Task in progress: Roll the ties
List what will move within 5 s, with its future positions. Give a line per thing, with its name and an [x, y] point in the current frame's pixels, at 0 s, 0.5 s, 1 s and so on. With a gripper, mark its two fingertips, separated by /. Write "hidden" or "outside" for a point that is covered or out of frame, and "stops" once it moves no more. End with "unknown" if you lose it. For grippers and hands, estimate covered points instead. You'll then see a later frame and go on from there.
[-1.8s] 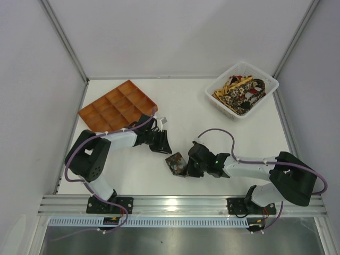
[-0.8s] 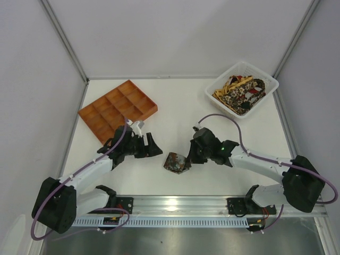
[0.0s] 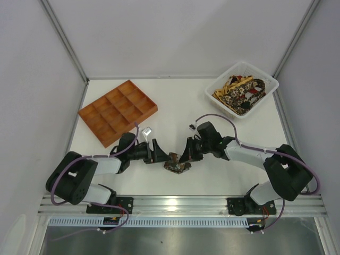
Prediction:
robot's left gripper: [164, 160]/[171, 158] [165, 163]/[173, 162] [169, 161]/[177, 161] [172, 162]/[179, 161] [177, 165]/[181, 164] [177, 166]/[181, 165] stops
robot's right gripper: [180, 161]/[180, 161] [181, 163]/[181, 163] [182, 163]/[182, 163] [182, 163]/[182, 163] [183, 164]/[183, 164] [187, 162]/[187, 162] [191, 169]/[191, 169] [191, 175]/[191, 175] [189, 173]/[189, 173] [185, 172]/[185, 172] [185, 172]/[185, 172]

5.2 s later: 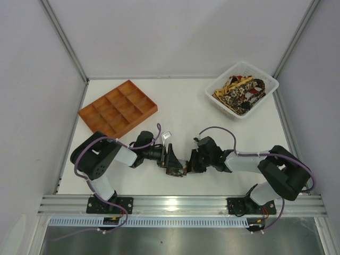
robot's right gripper: [185, 171]/[185, 171] [194, 168]/[194, 168] [185, 176]/[185, 176] [180, 183]/[180, 183] [171, 179]/[171, 179] [173, 174]/[173, 174] [171, 173]/[171, 173] [190, 157]/[190, 157] [197, 172]/[197, 172] [192, 173]/[192, 173] [189, 173]/[189, 173]

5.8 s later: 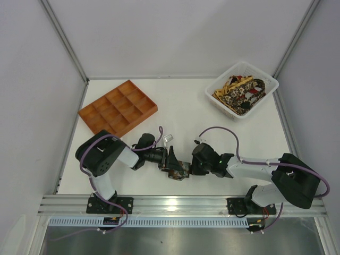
rolled patterned tie: [180, 170] [179, 170] [179, 170] [172, 148] [145, 116] [130, 114] [123, 117] [119, 121] stops
robot's left gripper: [179, 172]/[184, 170] [179, 173]/[183, 171] [179, 172]/[182, 171] [178, 156]/[181, 157] [144, 113]/[148, 111] [127, 114]/[131, 111] [122, 120]/[126, 116] [117, 124]/[121, 121] [115, 128]/[119, 124] [118, 123]/[122, 120] [117, 125]/[121, 122]
robot's right gripper: [190, 172]/[190, 172] [189, 171]/[189, 171] [193, 169]/[193, 169] [198, 165]/[198, 165] [194, 158]/[194, 158] [198, 155]/[198, 155] stops

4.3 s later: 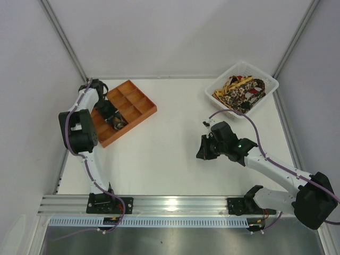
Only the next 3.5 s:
robot's left gripper: [117, 125]/[121, 122] [118, 125]/[121, 122] [117, 126]/[121, 123] [116, 128]/[122, 123] [112, 133]/[122, 126] [108, 132]/[120, 124] [103, 133]/[118, 123] [120, 132]/[136, 124]
robot's right gripper: [197, 156]/[197, 156] [197, 155]/[197, 155] [198, 155]/[198, 155] [198, 155]/[198, 155] [198, 155]/[198, 155] [198, 155]/[198, 155] [198, 155]/[198, 155] [192, 153]/[207, 152]

